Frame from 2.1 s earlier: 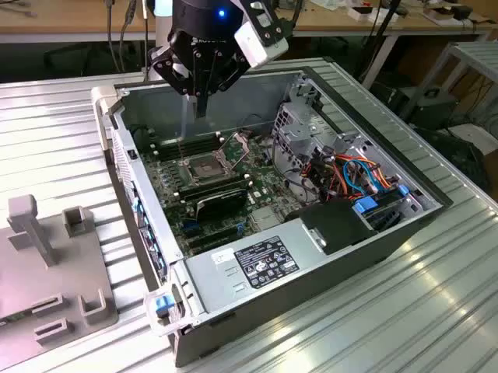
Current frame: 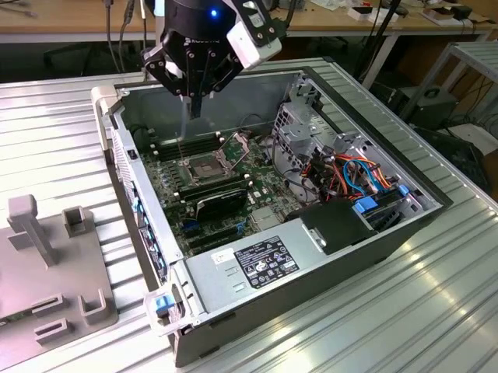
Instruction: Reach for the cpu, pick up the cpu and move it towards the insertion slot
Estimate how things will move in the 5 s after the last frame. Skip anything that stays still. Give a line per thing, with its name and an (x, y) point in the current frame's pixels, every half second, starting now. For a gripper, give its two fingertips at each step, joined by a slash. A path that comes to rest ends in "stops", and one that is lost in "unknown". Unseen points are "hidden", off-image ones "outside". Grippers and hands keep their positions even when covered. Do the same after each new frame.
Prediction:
gripper: (195, 120)/(195, 120) (193, 120)/(192, 120) (191, 120)/(191, 120) (189, 121)/(188, 121) (187, 121)/(187, 121) (186, 121)/(186, 121) (185, 121)/(184, 121) (184, 122)/(183, 122) (182, 122)/(182, 122) stops

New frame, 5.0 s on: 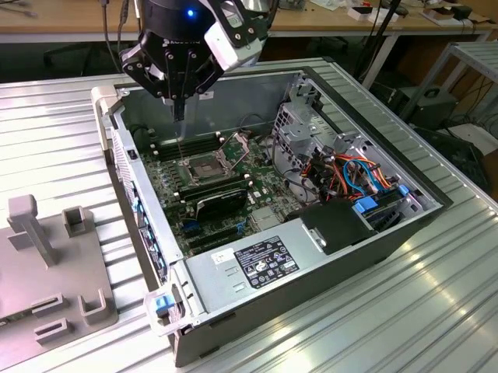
gripper: (179, 122)/(179, 122) (177, 123)/(176, 123) (175, 123)/(174, 123) (172, 124)/(171, 124) (169, 124)/(169, 124) (166, 124)/(166, 124) (164, 125)/(163, 125) (160, 125)/(160, 125) (158, 126)/(158, 126) (155, 126)/(154, 126) (152, 127)/(151, 127)

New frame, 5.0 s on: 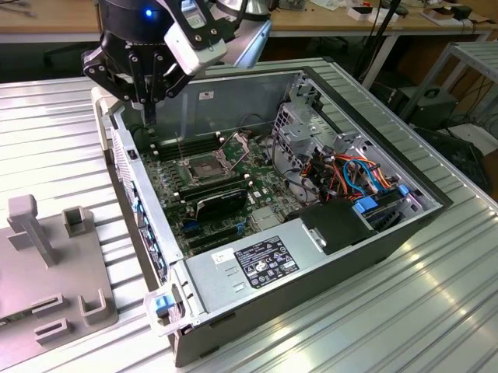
gripper: (152, 127)/(151, 127) (148, 127)/(148, 127) (145, 128)/(144, 128) (142, 128)/(141, 128) (140, 129)/(139, 129) (138, 129)/(137, 129) (135, 129)/(135, 129) (133, 130)/(133, 130) (130, 130)/(130, 130) stops

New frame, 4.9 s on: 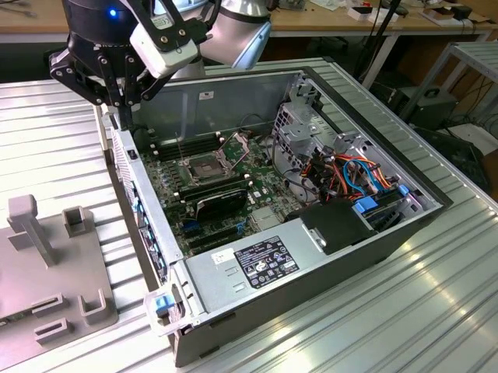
gripper: (129, 130)/(129, 130) (129, 130)/(128, 130) (125, 131)/(125, 131) (123, 131)/(122, 131) (120, 132)/(119, 132) (117, 132)/(117, 132) (114, 133)/(114, 133) (111, 133)/(111, 133) (108, 134)/(108, 134) stops

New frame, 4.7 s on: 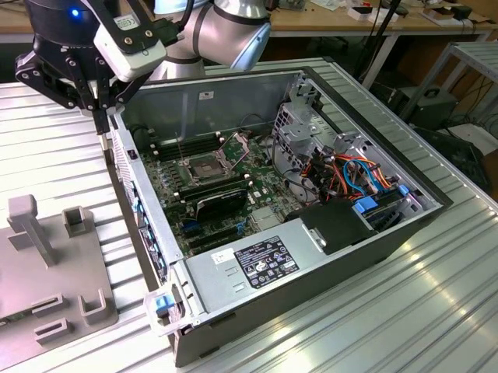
gripper: (106, 134)/(106, 134) (105, 134)/(104, 134) (102, 135)/(102, 135) (100, 135)/(100, 135) (97, 135)/(97, 135) (94, 136)/(94, 136) (92, 137)/(91, 137) (89, 139)/(89, 139) (88, 140)/(87, 140) stops

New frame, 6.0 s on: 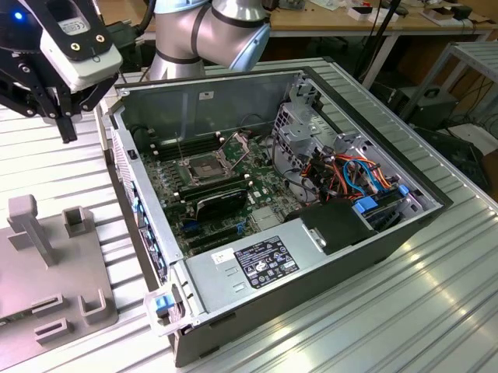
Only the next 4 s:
gripper: (74, 142)/(73, 142) (68, 143)/(67, 143) (62, 144)/(62, 144) (54, 146)/(54, 146) (47, 148)/(46, 148) (40, 149)/(40, 149) stops

